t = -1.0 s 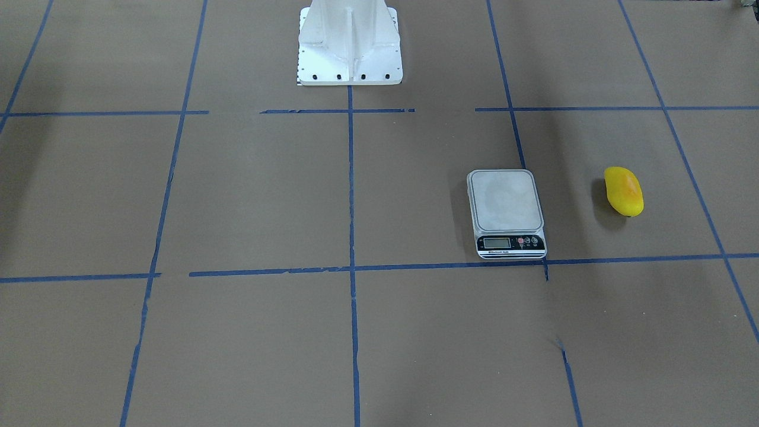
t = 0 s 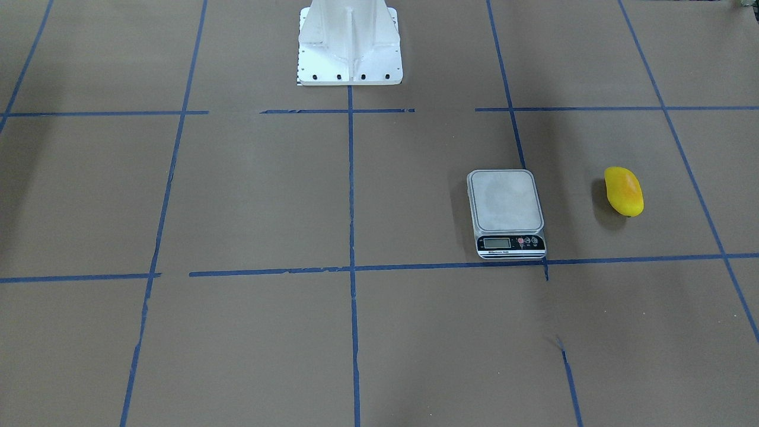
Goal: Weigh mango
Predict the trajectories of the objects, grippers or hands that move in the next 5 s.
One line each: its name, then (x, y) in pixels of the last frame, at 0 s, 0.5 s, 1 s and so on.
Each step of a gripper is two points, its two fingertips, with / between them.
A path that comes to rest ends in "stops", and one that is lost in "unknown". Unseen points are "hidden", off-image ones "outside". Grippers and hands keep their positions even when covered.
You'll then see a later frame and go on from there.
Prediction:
yellow mango: (624, 191) (624, 191) (624, 191) (624, 191) (624, 192) (625, 192) (623, 183) (621, 172) (619, 160) (581, 174) (543, 188)
robot's left gripper: outside (713, 184)/(671, 184) (668, 190)/(628, 190) (657, 195)/(618, 194) (654, 197)/(616, 196) (651, 196)/(613, 194) (642, 192)/(605, 189) (626, 187)/(603, 184) (625, 160)/(600, 156) (623, 167)/(594, 165) (546, 189)/(519, 190)

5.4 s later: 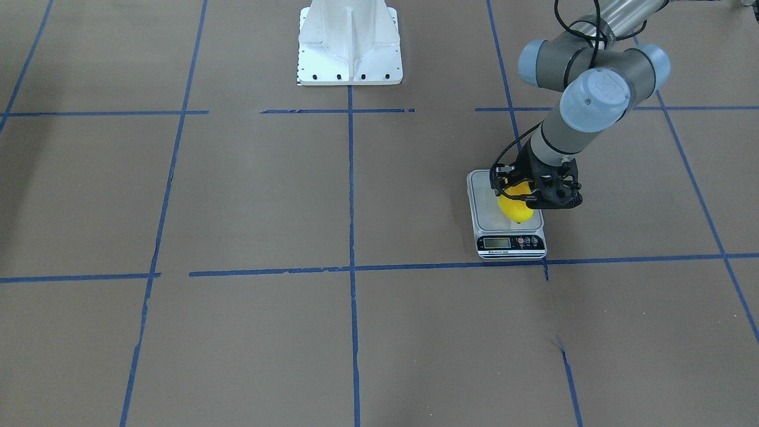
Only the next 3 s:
robot's left gripper: (524, 194)/(499, 194) (521, 194)/(495, 194) (552, 189)/(509, 188) (680, 183)/(625, 179) outside/(747, 166) outside outside

